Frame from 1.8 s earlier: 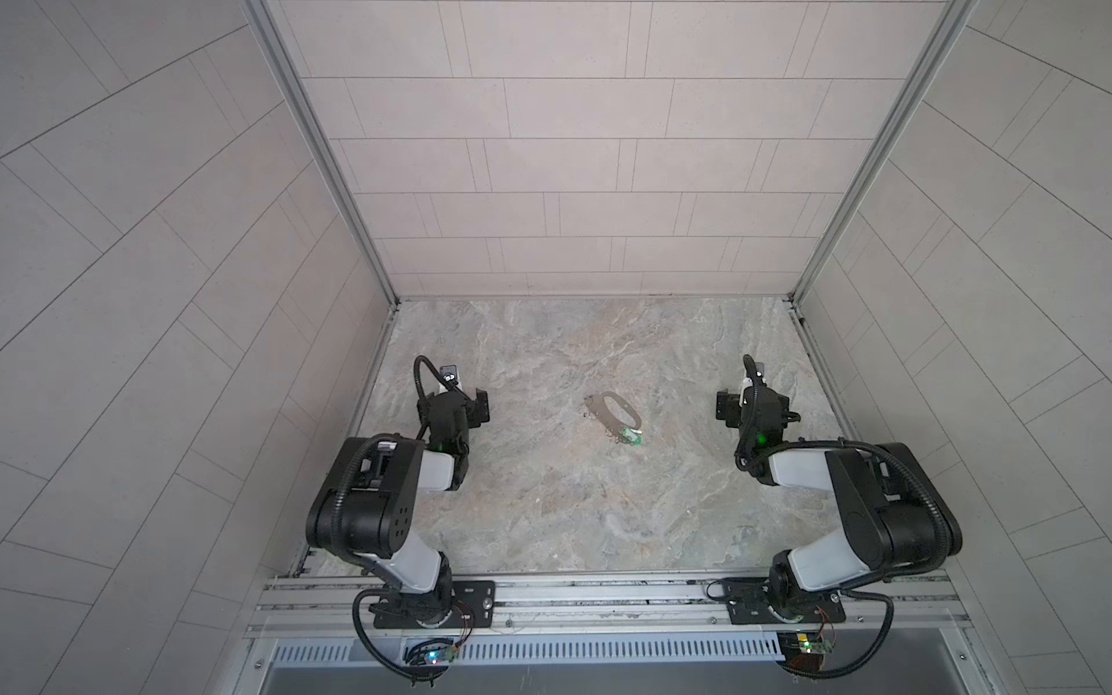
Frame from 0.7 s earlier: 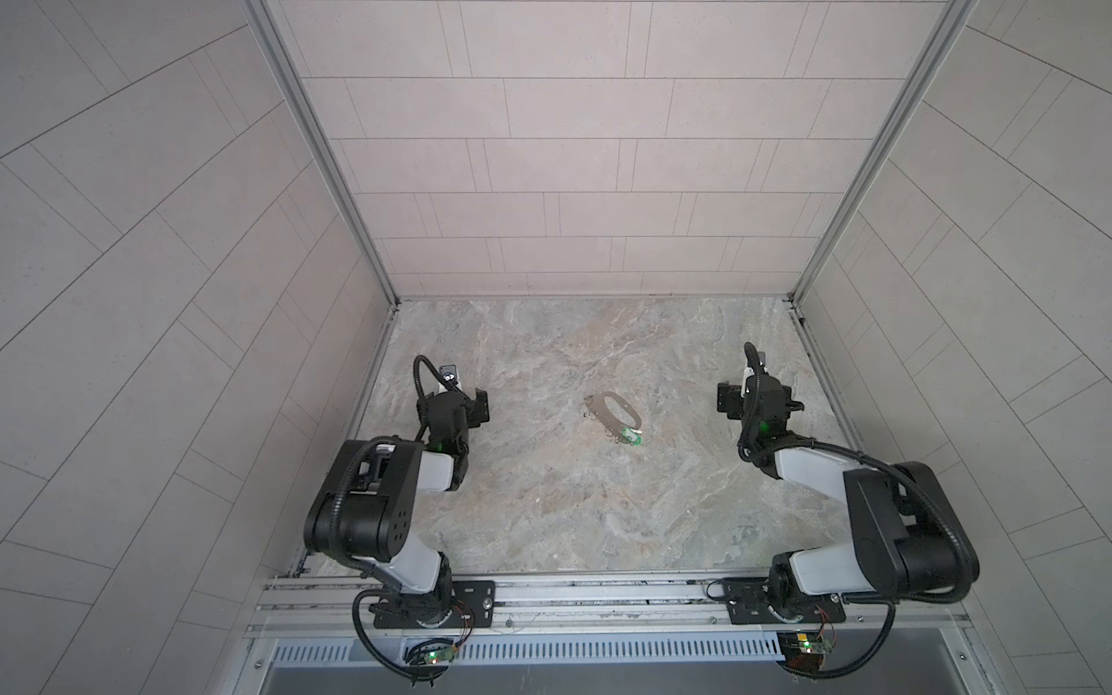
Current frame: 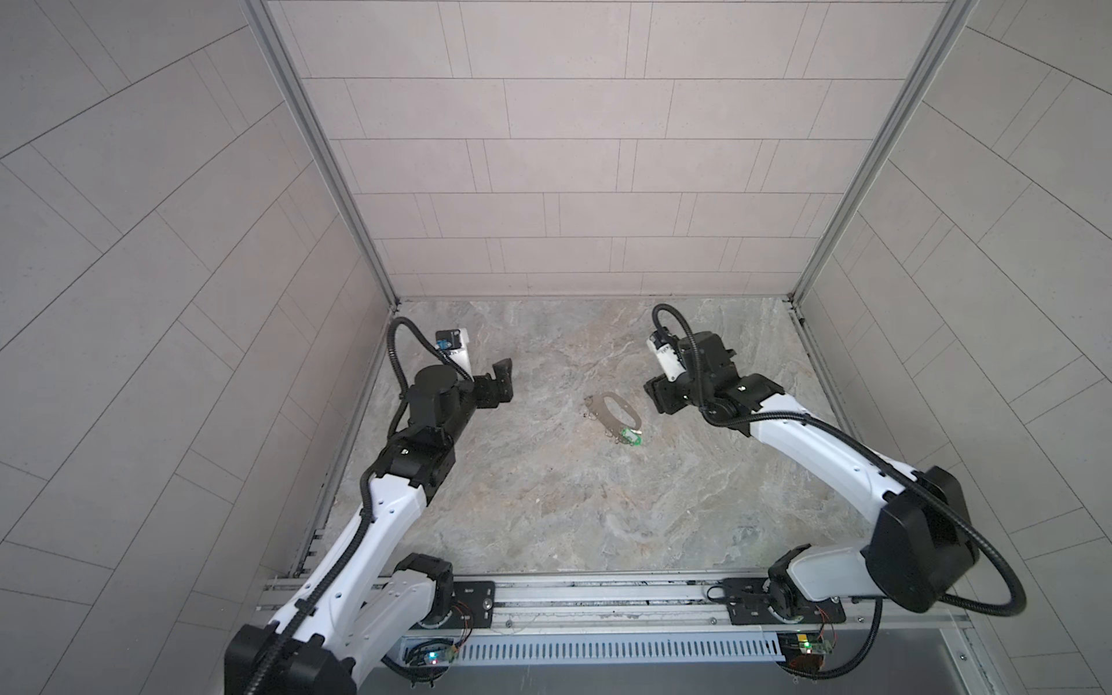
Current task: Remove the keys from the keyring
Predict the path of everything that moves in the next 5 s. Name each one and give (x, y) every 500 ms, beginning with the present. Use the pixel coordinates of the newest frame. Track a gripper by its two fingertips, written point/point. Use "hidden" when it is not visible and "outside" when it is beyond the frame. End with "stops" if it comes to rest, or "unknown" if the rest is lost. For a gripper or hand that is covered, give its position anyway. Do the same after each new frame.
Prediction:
large flat metal keyring: (613, 414) (613, 414) (613, 414) (613, 414) (613, 414) (613, 414) (613, 414) hidden (613, 433) (621, 440) (629, 450)
left gripper: (462, 387)/(499, 387) (518, 417)/(546, 426) (565, 415)/(587, 426) (601, 417)/(620, 429) (607, 422)/(625, 433) (610, 424)/(625, 434) (617, 430)/(624, 434) (620, 420)/(625, 423) (616, 407)/(621, 409) (621, 415)/(626, 416) (629, 426)/(633, 425)
right gripper: (657, 403)/(681, 386) (639, 433)/(659, 417) (665, 427)/(687, 415) (686, 425)/(709, 415) (699, 429)/(725, 420) (706, 432)/(733, 423) (708, 433)/(734, 424) (712, 435)/(738, 428) (698, 431)/(715, 421) (674, 430)/(687, 417) (655, 431)/(666, 415)

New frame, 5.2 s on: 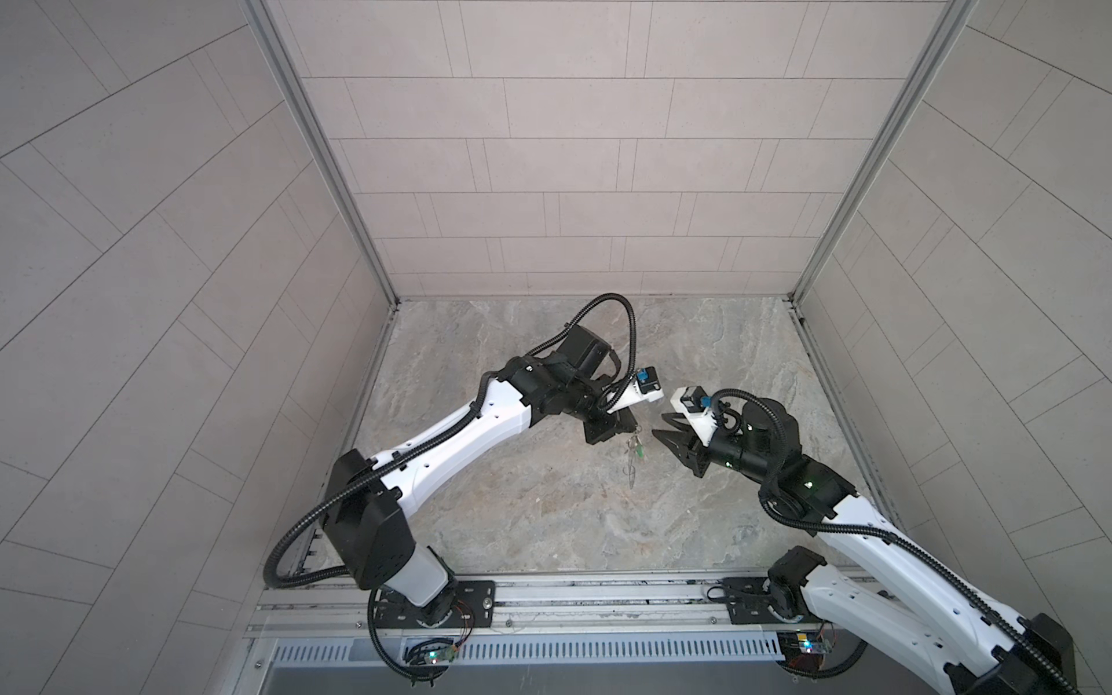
right gripper: (652, 431)/(662, 415) (650, 440)/(659, 422) (636, 440)/(645, 424) (635, 436)/(640, 425) (634, 431)/(636, 426) (634, 430)/(636, 426) (634, 429)/(636, 425) (632, 428)/(635, 423) (636, 431)/(642, 417) (658, 431)/(670, 411) (648, 452)/(660, 433)

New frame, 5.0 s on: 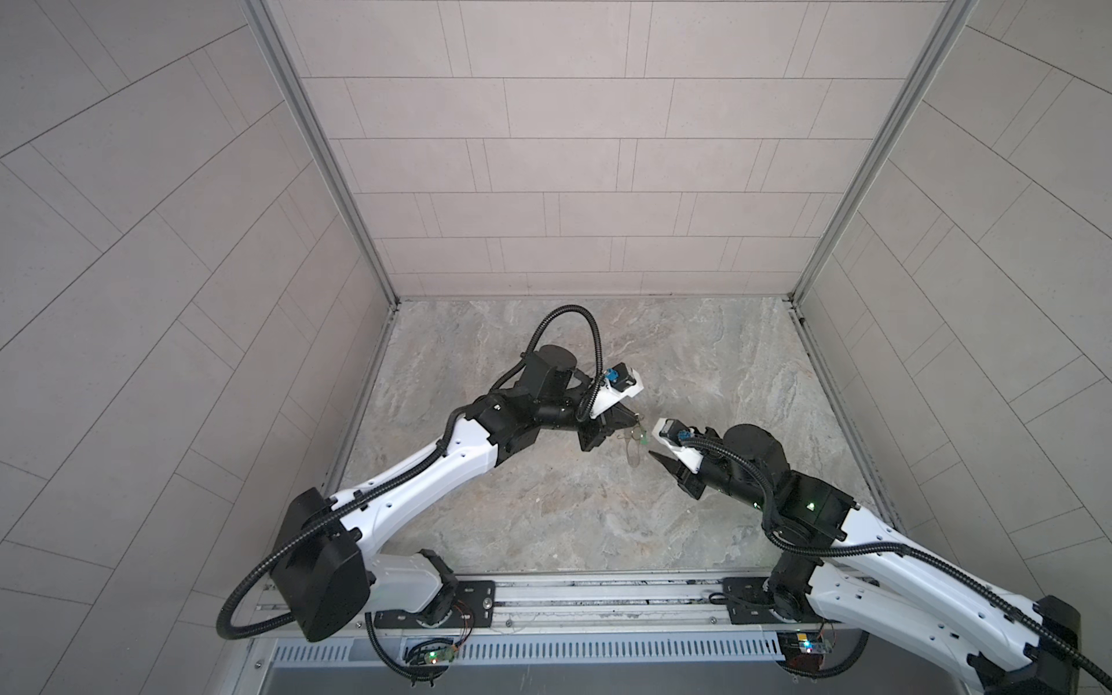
small green-headed key: (639, 434) (645, 431) (648, 426) (648, 426) (648, 426) (648, 424) (649, 421) (653, 416) (654, 411) (649, 411) (641, 416)
left gripper: (638, 420)/(638, 417) (641, 417)/(641, 414) (641, 417)/(641, 414) (641, 416)/(641, 412) (642, 416)/(642, 413) (643, 415)/(643, 411) (643, 415)/(643, 411) (645, 414)/(645, 411) (645, 414)/(645, 410) (638, 415)/(635, 403) (625, 419)/(620, 400)
right gripper: (648, 452)/(660, 433) (643, 438)/(653, 424) (648, 429)/(653, 420) (651, 420)/(655, 416) (654, 418)/(657, 414) (654, 413)/(657, 409) (653, 410)/(657, 407) (654, 410)/(658, 407) (653, 410)/(656, 407) (646, 413)/(650, 409) (639, 417)/(642, 413)

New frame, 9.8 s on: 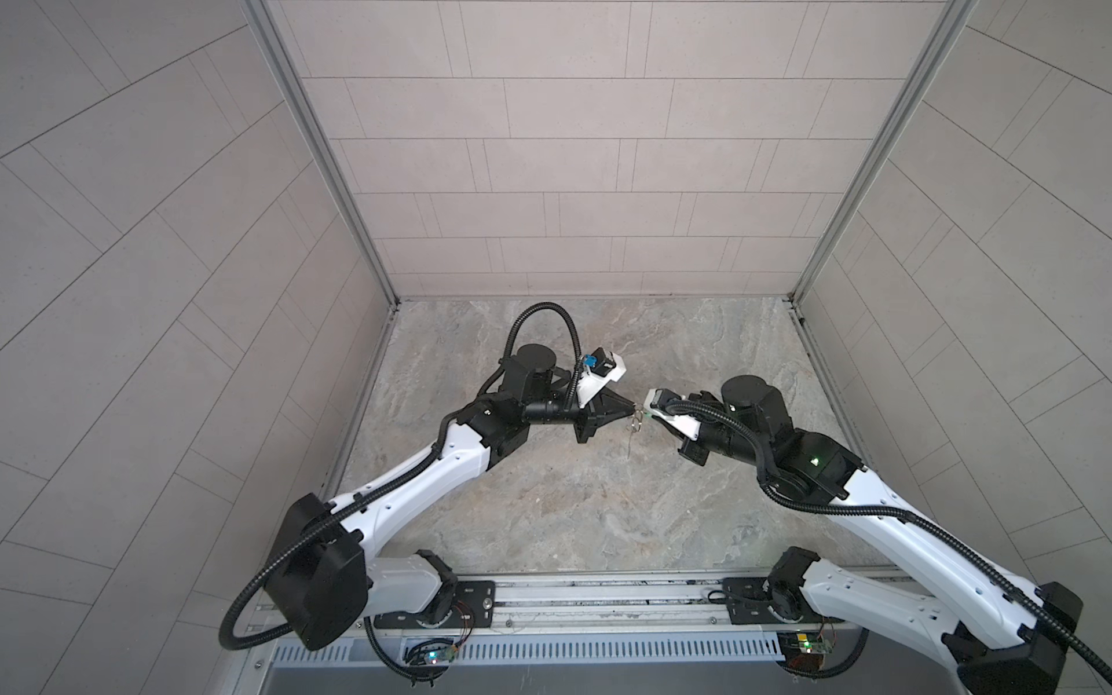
small green-headed key: (645, 415) (641, 427) (638, 435) (636, 439) (635, 445) (637, 448) (642, 441) (642, 437) stops
right gripper: (646, 412)/(652, 407) (644, 425)/(650, 408) (643, 432)/(650, 410) (642, 434)/(650, 411) (658, 433)/(664, 412) (659, 433)/(664, 412) (653, 441)/(660, 417) (645, 444)/(653, 421) stops

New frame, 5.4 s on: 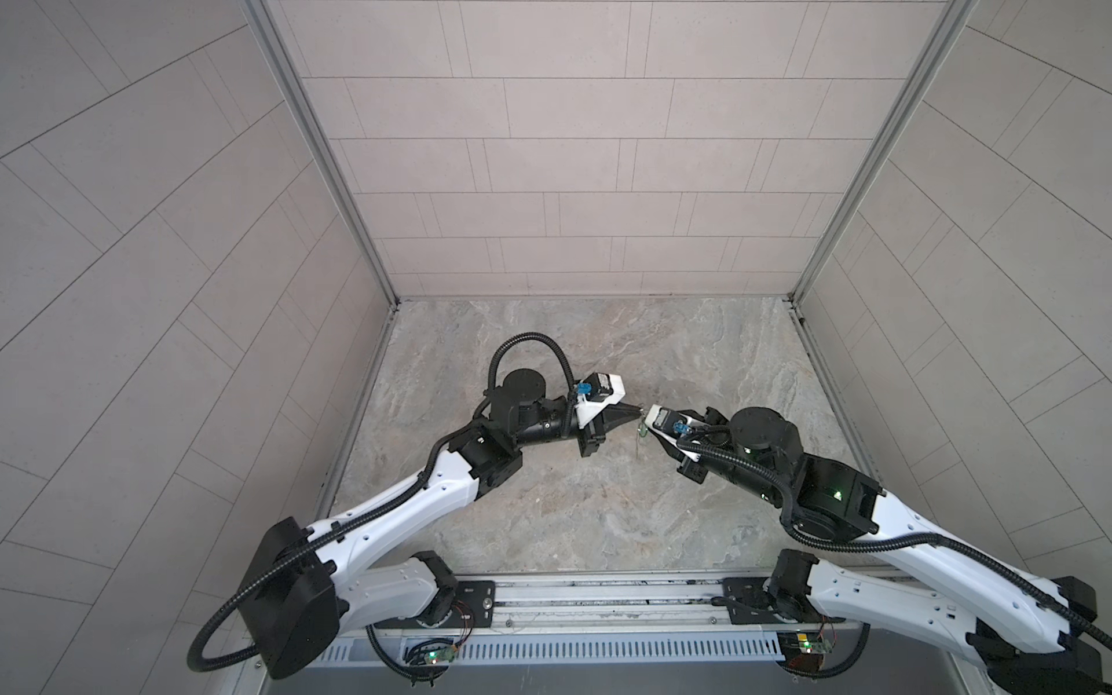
right gripper: (648, 429)/(653, 414) (645, 427)/(646, 412) (642, 416)/(645, 408) (640, 411)/(643, 407) (641, 410)/(645, 407) (644, 407)/(647, 404) (650, 410)/(653, 407) stops

